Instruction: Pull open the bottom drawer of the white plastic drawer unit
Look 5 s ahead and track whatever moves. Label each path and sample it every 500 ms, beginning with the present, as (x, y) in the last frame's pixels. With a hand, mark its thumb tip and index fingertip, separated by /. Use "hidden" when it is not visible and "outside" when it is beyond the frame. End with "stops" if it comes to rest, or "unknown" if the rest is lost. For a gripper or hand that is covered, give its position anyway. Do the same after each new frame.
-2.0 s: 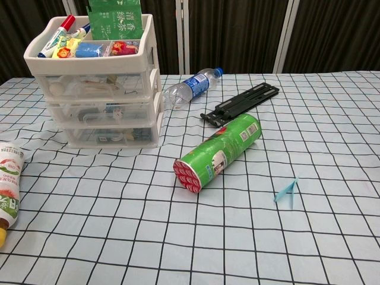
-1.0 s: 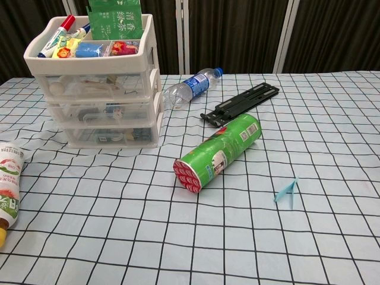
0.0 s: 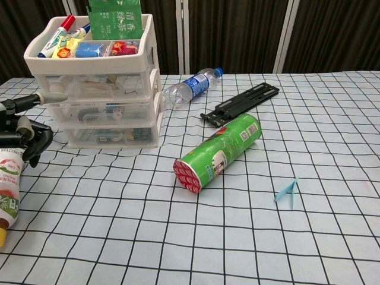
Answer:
clear plastic middle drawer: (104, 109) (104, 109) (104, 109) (104, 109) (104, 109) (104, 109) (106, 109) (107, 112) (104, 117) (101, 121) (101, 122)
left robot hand: (23, 118)/(68, 97) (60, 123)/(95, 105) (80, 132)/(109, 118) (82, 135)/(110, 121) (88, 134)/(114, 120) (92, 134)/(118, 121) (95, 132)/(122, 123) (95, 136)/(125, 126) (91, 144)/(123, 133) (72, 146)/(110, 135) (47, 141)/(88, 124)

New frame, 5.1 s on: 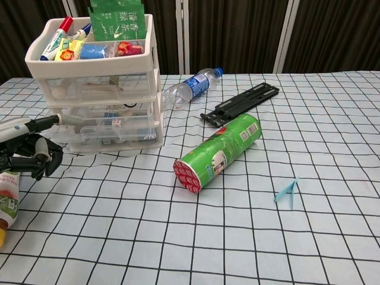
clear plastic middle drawer: (101, 122) (101, 122) (101, 122) (101, 122) (101, 130) (99, 134) (100, 137) (95, 144) stops
white plush toy with black loop: (109, 102) (109, 102) (109, 102) (109, 102) (109, 114) (107, 118) (107, 121) (105, 127) stops
left robot hand: (42, 140)/(84, 121) (27, 122)/(69, 104) (34, 121)/(75, 113) (36, 122)/(75, 115) (39, 118)/(74, 133) (34, 122)/(71, 139) (34, 128)/(72, 145) (30, 141)/(69, 159) (17, 129)/(64, 139) (1, 112)/(44, 96) (7, 100)/(40, 37)

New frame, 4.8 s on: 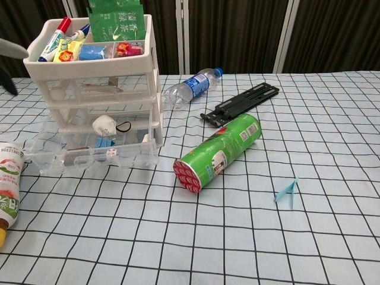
left robot hand: (0, 104)/(28, 55) (18, 94)/(58, 9) (52, 84)/(83, 34) (69, 92)/(104, 64) (76, 113)/(115, 89) (82, 125)/(112, 108) (85, 128)/(112, 114) (88, 129)/(113, 117) (91, 129)/(117, 121) (92, 129)/(115, 123) (92, 130)/(112, 124)

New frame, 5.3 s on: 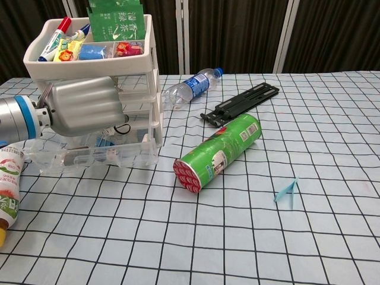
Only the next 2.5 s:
white plush toy with black loop: (103, 126) (95, 99) (36, 68) hidden (26, 143) (37, 160)
left robot hand: (93, 130)/(111, 125) (85, 101)/(99, 96) (23, 71)/(33, 63) outside outside outside

